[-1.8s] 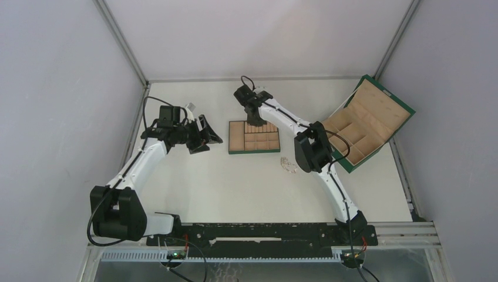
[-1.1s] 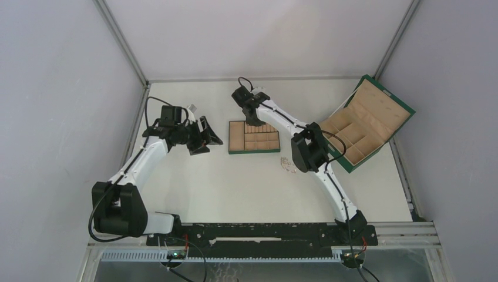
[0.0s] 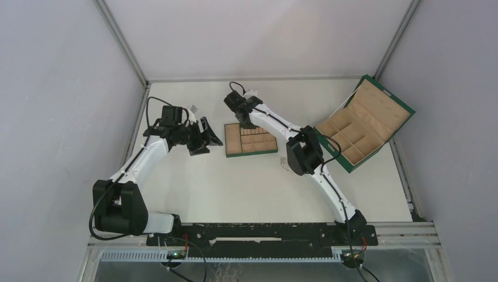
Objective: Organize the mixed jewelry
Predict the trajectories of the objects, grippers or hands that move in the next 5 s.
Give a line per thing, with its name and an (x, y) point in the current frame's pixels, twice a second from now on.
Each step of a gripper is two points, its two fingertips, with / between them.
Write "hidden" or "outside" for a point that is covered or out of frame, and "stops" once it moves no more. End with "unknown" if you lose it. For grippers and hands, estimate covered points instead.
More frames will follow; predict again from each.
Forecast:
green compartment tray with tan lining: (251, 139) (250, 139) (247, 142) (247, 142) (245, 142) (245, 143) (245, 143) (245, 143) (247, 147) (250, 151) (250, 151)
robot's left gripper: (210, 150)/(222, 144) (210, 150)/(222, 144) (210, 150)/(222, 144) (211, 150)/(222, 144) (211, 150)/(222, 144) (211, 150)/(222, 144) (210, 140)/(220, 133) (210, 122)/(217, 117) (222, 140)/(230, 136) (212, 132)/(221, 127) (231, 131)/(237, 128)
robot's right gripper: (253, 127)/(253, 127) (251, 128)/(252, 128) (247, 129)/(249, 129) (246, 130)/(248, 129) (247, 130)/(247, 130) (247, 130)/(247, 130) (263, 126)/(263, 126) (265, 127)/(265, 127) (259, 128)/(259, 128) (256, 133)/(256, 133) (252, 132)/(252, 132)

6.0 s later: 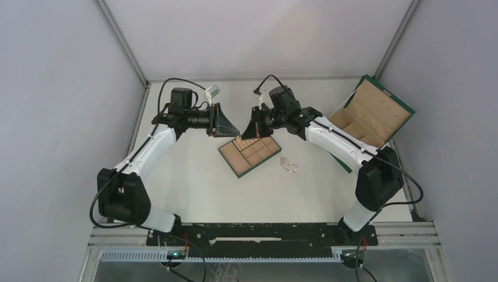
robot's left gripper: (238, 134)/(240, 133) (238, 135)/(240, 134) (239, 134)/(239, 134) (240, 135)/(240, 135) (240, 134)/(240, 134) (240, 134)/(240, 134) (240, 134)/(240, 134) (240, 133)/(240, 133) (231, 129)/(234, 125) (209, 133)/(216, 126) (198, 140)/(206, 132)
robot's right gripper: (243, 137)/(243, 137) (242, 135)/(242, 135) (241, 135)/(243, 135) (249, 131)/(252, 132) (243, 130)/(244, 132) (242, 132)/(242, 133) (241, 132)/(242, 133) (241, 133)/(241, 133) (246, 132)/(246, 132) (236, 125)/(236, 125) (244, 140)/(244, 140)

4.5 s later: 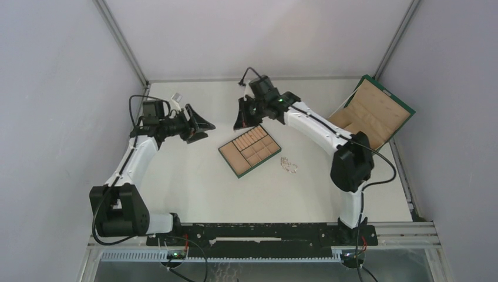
thin chain necklace: (289, 165) (289, 165) (289, 165) (289, 165) (289, 165) (289, 165) (289, 165) (289, 165) (289, 164) (289, 161) (271, 145)
small ring: (234, 130) (240, 138) (242, 142) stops
robot's left gripper: (208, 134)/(214, 126) (198, 141)/(206, 133) (199, 143)/(206, 135) (199, 144)/(207, 136) (199, 144)/(207, 136) (200, 144)/(208, 136) (205, 141)/(215, 135) (206, 142)/(217, 136) (206, 142)/(217, 136) (206, 142)/(216, 136) (201, 142)/(212, 137)
robot's right gripper: (236, 128)/(236, 128) (244, 140)/(244, 140) (244, 141)/(244, 141) (242, 142)/(242, 142) (243, 142)/(243, 142) (242, 132)/(250, 128) (283, 154)/(292, 153) (279, 157)/(287, 157) (283, 158)/(283, 158) (285, 153)/(285, 153) (272, 129)/(272, 129)

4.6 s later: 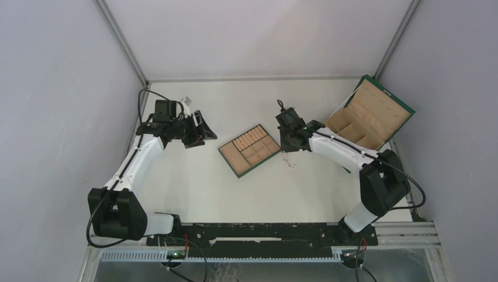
thin chain necklace: (289, 160) (263, 139) (242, 142) (241, 149) (240, 155) (238, 153) (233, 152) (233, 153) stops
robot's left gripper: (205, 142)/(216, 137) (199, 143)/(210, 137) (191, 145)/(202, 138) stops
robot's right gripper: (286, 149)/(286, 149) (265, 120)/(265, 120) (243, 128)/(243, 128) (238, 139)/(238, 139) (238, 147)/(238, 147) (235, 140)/(235, 140) (231, 141)/(231, 141) (228, 137)/(228, 137) (233, 148)/(233, 148) (236, 151)/(236, 151) (236, 141)/(236, 141)

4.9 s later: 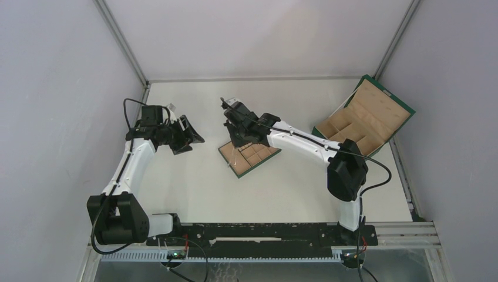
green compartment tray with tan lining: (250, 151) (250, 151) (250, 151) (250, 151) (250, 151) (250, 151) (250, 151) (250, 151) (250, 151) (255, 148) (296, 143)
thin chain necklace: (233, 157) (237, 150) (235, 154) (235, 158) (237, 162) (237, 162) (237, 162) (237, 162) (237, 162) (237, 150) (278, 135)
small ring: hidden (241, 144) hidden hidden hidden hidden (241, 144) (241, 144) (241, 144) (248, 138) (294, 132)
robot's left gripper: (192, 148)/(203, 140) (192, 148)/(203, 140) (192, 148)/(203, 140) (192, 148)/(203, 141) (194, 150)/(206, 143) (208, 155)/(222, 152) (216, 162)/(228, 159) (213, 157)/(225, 153) (211, 153)/(223, 149) (211, 152)/(223, 149) (212, 140)/(225, 136)
robot's right gripper: (236, 141)/(236, 141) (235, 137)/(235, 137) (235, 138)/(235, 138) (233, 149)/(235, 149) (238, 145)/(246, 142) (288, 138)/(296, 139) (281, 145)/(290, 145) (270, 137)/(278, 135) (271, 141)/(276, 140) (279, 144)/(279, 144) (318, 142)/(318, 142)

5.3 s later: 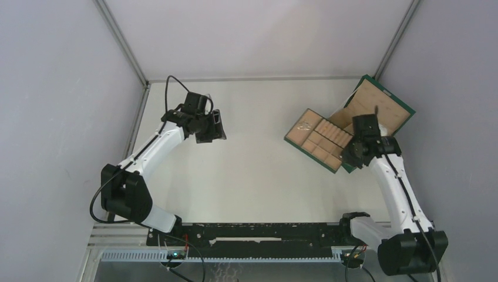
green compartment tray with tan lining: (321, 141) (353, 145) (356, 138) (351, 134) (349, 134) stops
thin chain necklace: (303, 126) (343, 129) (344, 123) (340, 122) (338, 122) (337, 121) stops
small ring: (323, 128) (360, 135) (361, 128) (356, 124) (354, 124) stops
robot's right gripper: (344, 160)/(344, 160) (371, 170)/(371, 170) (373, 162)/(373, 162) (371, 154)/(371, 154) (370, 153)/(370, 153) (367, 153)/(367, 153) (365, 155)/(365, 155) (363, 153)/(363, 153) (359, 137)/(367, 144) (396, 77)/(408, 86) (390, 80)/(401, 88)

